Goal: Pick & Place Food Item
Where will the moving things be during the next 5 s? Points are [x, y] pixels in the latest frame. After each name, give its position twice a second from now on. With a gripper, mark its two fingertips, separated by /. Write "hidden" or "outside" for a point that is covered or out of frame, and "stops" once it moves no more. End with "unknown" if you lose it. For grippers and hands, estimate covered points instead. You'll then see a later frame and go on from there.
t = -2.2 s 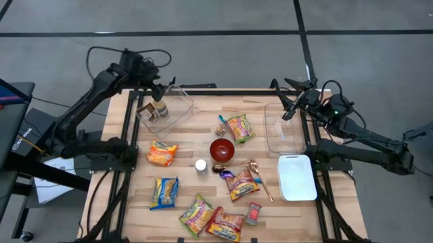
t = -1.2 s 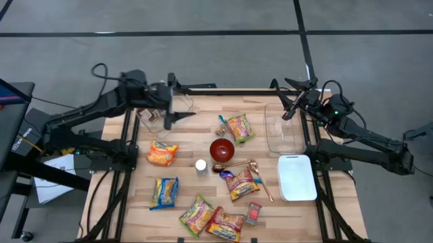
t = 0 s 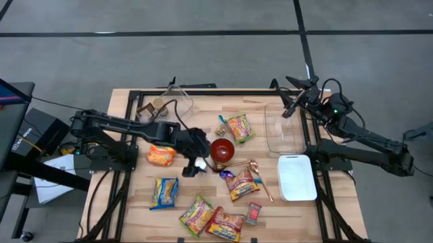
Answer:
white-capped shaker bottle: [202, 167] [202, 167] [202, 167] [202, 167] [202, 167] [202, 167] [202, 167] [201, 167] [199, 161] [194, 147] [189, 132]
robot's left gripper: [210, 155]/[205, 173] [205, 155]/[201, 172] [205, 157]/[201, 174] [207, 158]/[203, 175] [206, 159]/[203, 176] [205, 160]/[202, 174] [204, 162]/[202, 173] [203, 162]/[202, 172] [204, 160]/[202, 169] [200, 146]/[201, 154] [187, 125]/[190, 132]

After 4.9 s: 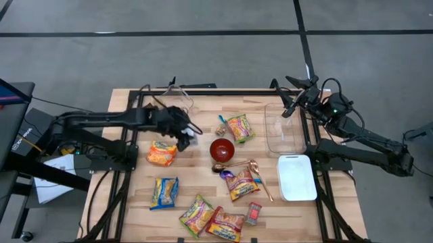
white-capped shaker bottle: [191, 136] [184, 115] [174, 99] [177, 97] [177, 97] [176, 98] [175, 99] [174, 99] [173, 99] stops
robot's left gripper: [189, 129]/[193, 136] [182, 109]/[187, 116] [170, 92]/[177, 97] [172, 92]/[179, 97] [173, 92]/[179, 96] [172, 91]/[178, 95] [173, 91]/[179, 95] [172, 93]/[178, 97] [169, 92]/[175, 96] stops

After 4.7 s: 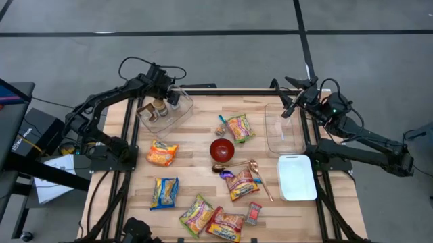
robot's left gripper: [170, 94]/[176, 98] [165, 94]/[172, 97] [165, 92]/[172, 97] [165, 82]/[173, 87] [178, 89]/[179, 90] [173, 94]/[173, 94] [175, 93]/[175, 93] [193, 98]/[193, 99] [198, 128]/[195, 134] [192, 148]/[191, 161] [170, 156]/[174, 166]

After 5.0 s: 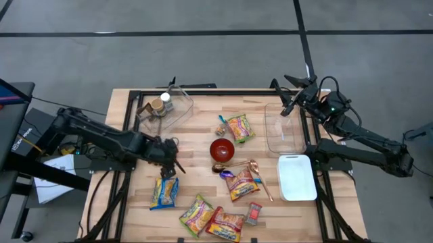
orange snack bag: [162, 154] [162, 154] [162, 154] [161, 154] [176, 149] [192, 145] [200, 145] [196, 147] [197, 150] [199, 153] [198, 154]
robot's left gripper: [170, 156]/[174, 166] [172, 155]/[174, 166] [171, 157]/[174, 165] [172, 158]/[173, 159] [183, 153]/[183, 153] [193, 145]/[193, 145] [197, 143]/[197, 143] [191, 147]/[191, 147] [194, 153]/[194, 153] stops
robot's right gripper: [275, 86]/[284, 76] [275, 86]/[283, 76] [275, 86]/[283, 76] [275, 86]/[283, 76] [275, 86]/[284, 76] [265, 93]/[272, 81] [246, 98]/[249, 86] [226, 120]/[225, 106] [213, 133]/[209, 120] [208, 145]/[202, 133] [207, 151]/[200, 140]

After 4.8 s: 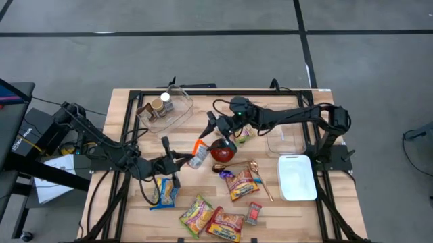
orange snack bag: [198, 154] [199, 154] [199, 154] [199, 154] [199, 153] [200, 152] [200, 144] [210, 119] [228, 109] [245, 103] [269, 100]
robot's left gripper: [195, 155]/[195, 155] [195, 155]/[195, 155] [195, 155]/[195, 155] [195, 155]/[195, 155] [195, 154]/[195, 154] [191, 145]/[195, 157] [181, 143]/[188, 157] [179, 143]/[186, 158] [177, 138]/[184, 152] [177, 126]/[185, 139] [184, 116]/[190, 130]
robot's right gripper: [206, 149]/[199, 138] [207, 152]/[200, 141] [206, 152]/[200, 143] [204, 149]/[202, 146] [203, 147]/[203, 147] [203, 147]/[203, 147] [203, 136]/[203, 136] [215, 112]/[215, 112] [232, 104]/[232, 104] [250, 98]/[250, 98] [274, 99]/[274, 99]

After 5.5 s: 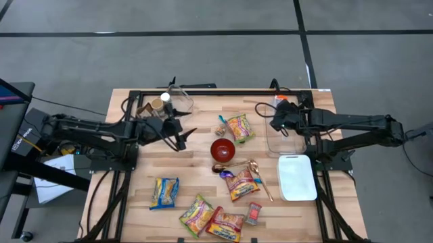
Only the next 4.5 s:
orange snack bag: [282, 107] [290, 122] [290, 126] [289, 126] [286, 125] [283, 124] [279, 123] stops
robot's right gripper: [284, 104]/[284, 104] [290, 112]/[290, 112] [295, 115]/[295, 115] [293, 117]/[293, 117] [282, 118]/[282, 118] [272, 119]/[272, 119] [269, 115]/[270, 114] [281, 116]/[283, 114] [279, 125]/[284, 121] [280, 131]/[285, 126]

